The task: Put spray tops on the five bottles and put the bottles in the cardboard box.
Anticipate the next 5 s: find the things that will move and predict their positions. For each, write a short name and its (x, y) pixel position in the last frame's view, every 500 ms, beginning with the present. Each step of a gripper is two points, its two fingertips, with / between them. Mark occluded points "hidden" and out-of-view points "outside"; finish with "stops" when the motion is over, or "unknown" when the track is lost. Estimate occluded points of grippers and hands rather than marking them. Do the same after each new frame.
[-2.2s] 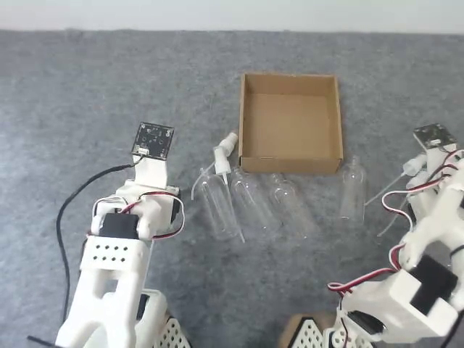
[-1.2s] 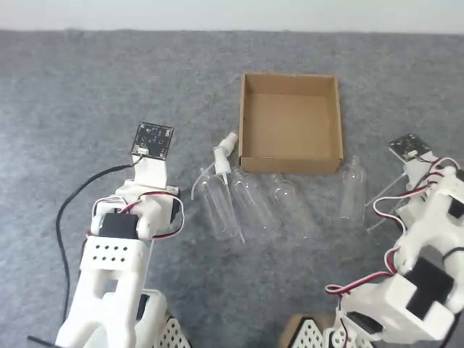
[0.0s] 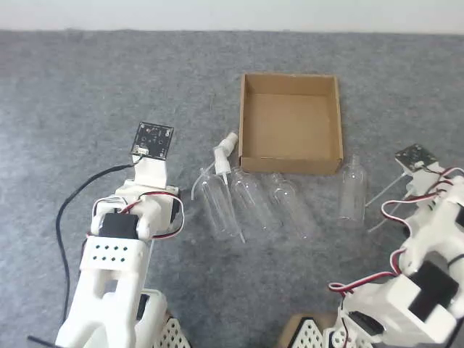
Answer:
clear plastic bottle: hidden hidden hidden hidden (226, 210) (206, 210) (201, 210) (207, 206) (214, 201) (220, 197) (219, 197)
white spray top with tube: (154, 238) (154, 238) (149, 216) (142, 187) (122, 127) (125, 110) (140, 117) (160, 132) (181, 148) (199, 161) (200, 162)
white spray top with tube: (227, 186) (227, 186) (227, 186) (227, 186) hidden (231, 196) (231, 196) hidden hidden hidden hidden
left gripper: (151, 209)/(167, 210) (151, 209)/(167, 210) (148, 172)/(166, 172) (140, 130)/(159, 130) (106, 72)/(129, 71) (98, 53)/(121, 50) (114, 64)/(134, 59) (137, 85)/(156, 82) (161, 107)/(179, 107) (178, 123)/(196, 125) (168, 118)/(188, 119)
right gripper: (406, 231)/(431, 213) (407, 233)/(431, 215) (379, 206)/(405, 190) (334, 185)/(362, 171) (219, 187)/(249, 169) (176, 199)/(204, 173) (171, 202)/(195, 173) (176, 200)/(199, 171) (183, 197)/(206, 167) (188, 193)/(212, 164) (188, 188)/(214, 162)

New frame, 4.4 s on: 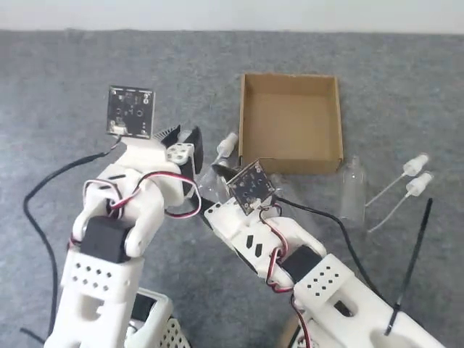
clear plastic bottle: (220, 197) (219, 197) (218, 197) (216, 196) (226, 157) (218, 129) (206, 143) (219, 137) (242, 110) (266, 82) (266, 85)
white spray top with tube: (199, 161) (199, 162) (200, 163) (202, 163) (217, 122) (208, 92) (195, 106) (212, 103) (241, 81) (270, 58) (268, 61)
left gripper: (180, 125)/(197, 126) (170, 119)/(189, 120) (160, 113)/(181, 115) (145, 108)/(169, 109) (152, 133)/(177, 135) (173, 154)/(204, 162) (179, 155)/(211, 170) (180, 155)/(204, 168) (179, 156)/(194, 163) (178, 157)/(184, 158) (178, 157)/(184, 158)
right gripper: (188, 194)/(212, 165) (188, 189)/(213, 163) (187, 184)/(215, 161) (189, 179)/(217, 159) (202, 140)/(236, 124) (193, 114)/(230, 99) (181, 129)/(216, 112) (196, 122)/(230, 108) (223, 94)/(256, 85) (250, 66)/(281, 62) (251, 71)/(280, 67)

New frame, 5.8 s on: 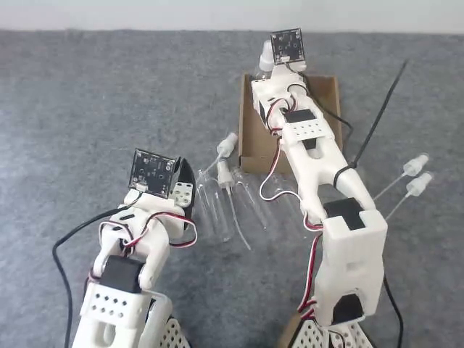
left gripper: (178, 157)/(184, 158) (178, 157)/(184, 158) (178, 157)/(184, 158) (178, 157)/(184, 158) (178, 157)/(184, 158) (178, 157)/(184, 158) (178, 158)/(184, 158) (178, 158)/(184, 159) (163, 162)/(169, 163) (142, 168)/(149, 169) (143, 169)/(149, 170)
right gripper: (253, 78)/(278, 75) (253, 78)/(278, 75) (252, 79)/(280, 75) (251, 80)/(286, 75) (254, 66)/(293, 61) (265, 64)/(307, 58) (310, 106)/(350, 104) (356, 148)/(393, 149) (357, 172)/(392, 172) (334, 183)/(368, 182) (341, 188)/(371, 186)

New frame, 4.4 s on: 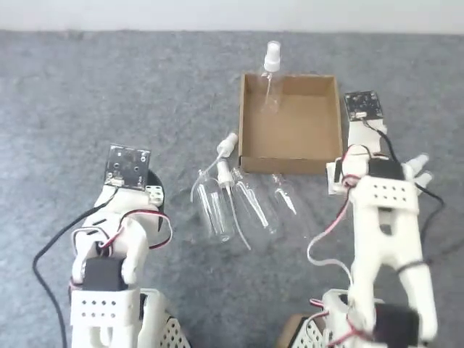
clear plastic bottle: (352, 191) (352, 191) (369, 186) (380, 183) hidden hidden hidden hidden hidden hidden hidden
left gripper: (142, 168)/(149, 169) (142, 169)/(149, 170) (144, 171)/(151, 171) (146, 173)/(152, 173) (145, 175)/(152, 175) (155, 173)/(167, 174) (204, 142)/(220, 147) (213, 144)/(232, 150) (212, 137)/(225, 144) (196, 146)/(210, 151) (175, 164)/(190, 168)
right gripper: (334, 181)/(368, 180) (337, 191)/(368, 189) (355, 176)/(384, 176) (382, 177)/(410, 180) (429, 212)/(455, 215) (423, 236)/(450, 236) (429, 238)/(455, 238) stops

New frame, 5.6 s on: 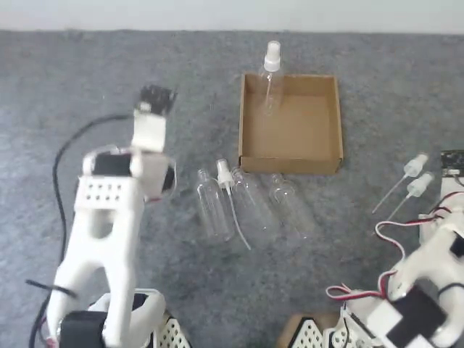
white spray top with tube: hidden (160, 238) (160, 238) (156, 235) (156, 226) (159, 223) (160, 226) (160, 226) (160, 225) (160, 223) (143, 197)
left gripper: (151, 186)/(166, 188) (157, 205)/(173, 207) (159, 212)/(177, 215) (156, 211)/(173, 214) (155, 202)/(172, 204) (158, 199)/(174, 201) (160, 202)/(175, 205) (160, 203)/(175, 205) (160, 202)/(175, 204) (160, 199)/(175, 202) (147, 138)/(165, 137)
right gripper: (428, 241)/(455, 239) (432, 242)/(458, 239) (433, 242)/(458, 239) (435, 244)/(460, 241) (434, 248)/(462, 245) (430, 235)/(462, 230) (436, 221)/(462, 212) (438, 224)/(462, 210) (426, 212)/(452, 196) (410, 183)/(438, 170) (273, 194)/(302, 175)

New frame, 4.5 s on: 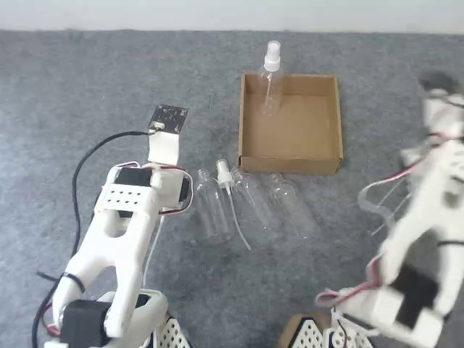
clear plastic bottle: hidden hidden (219, 213) (208, 225) (204, 223) (204, 223) (204, 223) (201, 219) (198, 217) stops
white spray top with tube: (160, 223) (143, 197) (104, 154) (112, 141) (117, 138) (132, 133) (149, 146) (167, 161) (171, 168) stops
left gripper: (160, 199)/(175, 202) (147, 138)/(165, 137) (78, 107)/(100, 102) (79, 101)/(97, 94) (80, 99)/(97, 91) (97, 89)/(116, 83) (122, 102)/(140, 98) (145, 120)/(164, 118) (151, 129)/(169, 128) (151, 132)/(169, 131) (154, 135)/(172, 135)
right gripper: (410, 183)/(438, 170) (273, 194)/(302, 175) (196, 204)/(220, 184) (183, 223)/(203, 191) (178, 219)/(199, 190) (178, 219)/(199, 190) (178, 219)/(199, 190) (175, 216)/(196, 187) (172, 213)/(194, 184) (172, 214)/(194, 183) (172, 215)/(194, 180)

